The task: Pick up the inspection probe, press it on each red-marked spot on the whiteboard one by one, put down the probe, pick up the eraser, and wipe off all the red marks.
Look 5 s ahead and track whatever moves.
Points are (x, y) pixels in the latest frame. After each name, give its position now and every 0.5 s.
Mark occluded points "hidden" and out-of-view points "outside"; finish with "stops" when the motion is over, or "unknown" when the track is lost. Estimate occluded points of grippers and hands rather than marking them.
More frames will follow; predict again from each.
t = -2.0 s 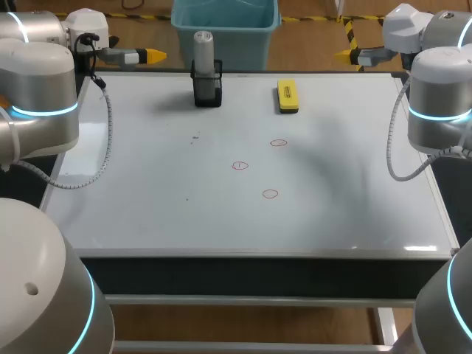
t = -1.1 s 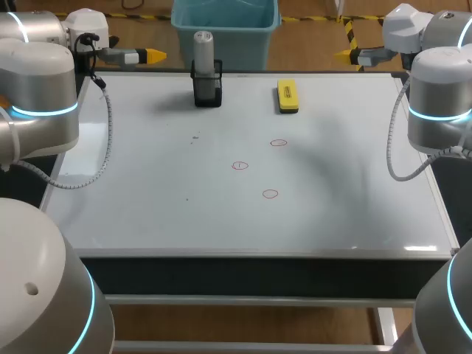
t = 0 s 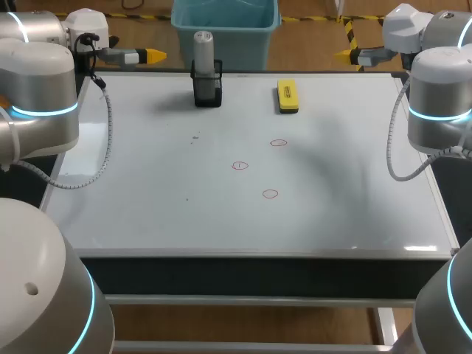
robot's left gripper: (139, 46) (139, 46) (139, 46) (141, 47) (162, 43) (179, 47) (197, 48) (209, 51) (218, 49) stops

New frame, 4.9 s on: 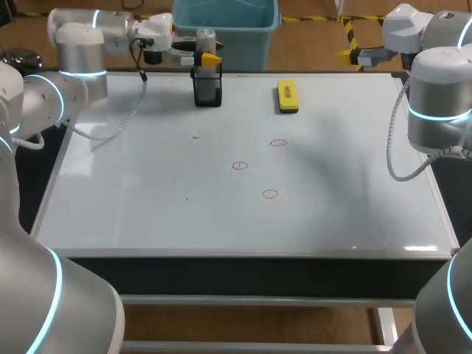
silver cylindrical inspection probe: (206, 65) (206, 50) (203, 34) (187, 24) (158, 34) (142, 47) (130, 57) stops
robot's left gripper: (217, 51) (216, 38) (215, 16) (199, 6) (167, 17) (146, 37) (140, 42) stops
robot's right gripper: (358, 40) (358, 40) (358, 40) (358, 40) (358, 40) (358, 40) (358, 40) (351, 42) (330, 37) (321, 49) (321, 55)

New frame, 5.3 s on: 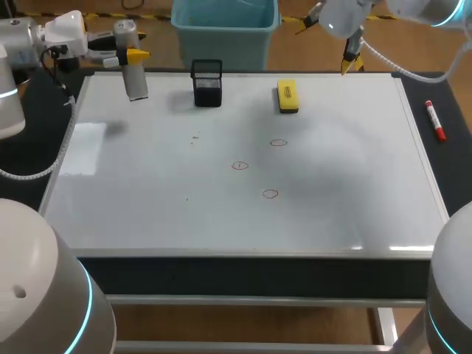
yellow whiteboard eraser: (288, 96) (288, 96) (288, 96) (288, 96) (288, 96) (288, 96) (288, 96) (289, 95) (305, 96) (332, 97) (359, 98)
robot's right gripper: (320, 54) (302, 63) (288, 75) (287, 85) (290, 96) (291, 95) (289, 96) (290, 97) (295, 87) (325, 91) (359, 100)

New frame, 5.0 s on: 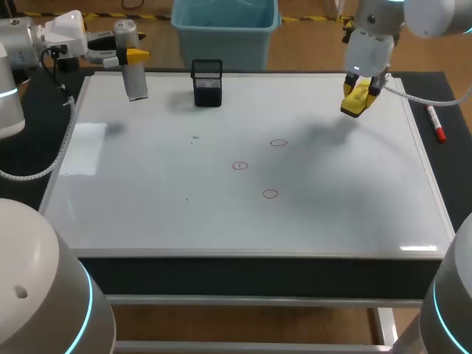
silver cylindrical inspection probe: (131, 60) (131, 60) (131, 60) (135, 60) (159, 67) (191, 84) (219, 103) (237, 118) (238, 124) (239, 128) (239, 131)
yellow whiteboard eraser: (359, 98) (367, 102) (375, 105) stops
robot's left gripper: (141, 43) (141, 43) (141, 43) (141, 43) (165, 47) (212, 71) (240, 91) (251, 106) (251, 109) (251, 116) (252, 117)
robot's right gripper: (359, 100) (376, 107) stops

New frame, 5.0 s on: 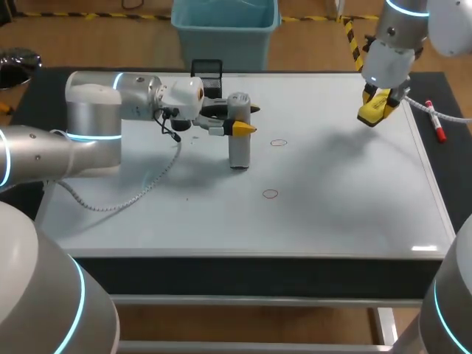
silver cylindrical inspection probe: (239, 131) (239, 130) (208, 105) (165, 88) (135, 86) (129, 86) stops
yellow whiteboard eraser: (378, 107) (378, 107) (378, 107) (378, 107) (378, 107) (351, 113) (306, 124) (261, 137) (241, 150) (232, 160) (237, 163)
robot's left gripper: (252, 117) (252, 117) (222, 88) (171, 69) (143, 69) (138, 70) stops
robot's right gripper: (378, 109) (378, 109) (378, 109) (378, 109) (378, 109) (378, 109) (323, 118) (260, 139) (235, 153) (232, 162) (237, 165)

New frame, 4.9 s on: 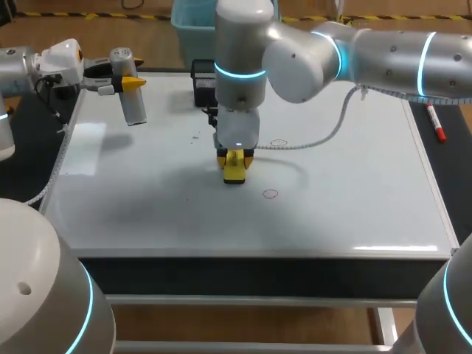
silver cylindrical inspection probe: (128, 87) (128, 87) (128, 87) (128, 87) (128, 87) (128, 87) (129, 87) (134, 86) (169, 94) (210, 99) (244, 100)
yellow whiteboard eraser: (235, 164) (247, 161) (260, 149) (273, 137) (316, 122) (359, 107) (364, 106) stops
robot's left gripper: (137, 70) (137, 70) (138, 70) (138, 70) (137, 70) (137, 70) (137, 70) (144, 70) (178, 81) (222, 86) (262, 88)
robot's right gripper: (235, 165) (249, 163) (263, 160) (275, 138) (325, 113) (361, 109) (365, 109) stops

